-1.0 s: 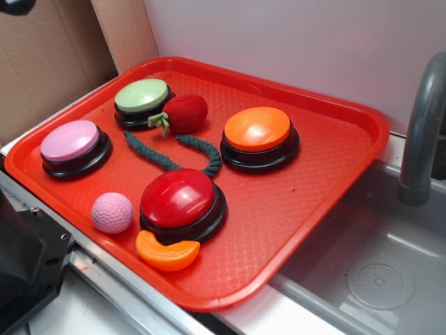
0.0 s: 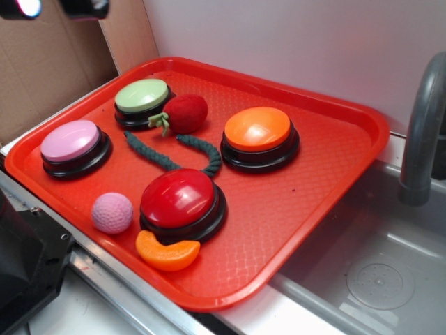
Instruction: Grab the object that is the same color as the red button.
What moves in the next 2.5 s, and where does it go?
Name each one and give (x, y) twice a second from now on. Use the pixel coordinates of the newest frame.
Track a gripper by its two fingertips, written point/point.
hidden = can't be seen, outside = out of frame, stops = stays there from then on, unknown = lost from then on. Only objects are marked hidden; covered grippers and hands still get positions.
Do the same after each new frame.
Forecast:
red plush strawberry: (183, 114) (183, 114) (183, 114) (190, 114) (201, 110) (194, 112)
robot's right gripper: (39, 24)/(94, 23) (91, 64)/(147, 52) (135, 100)/(185, 84) (162, 123)/(208, 109) (179, 129)/(219, 116) (173, 127)/(206, 119)

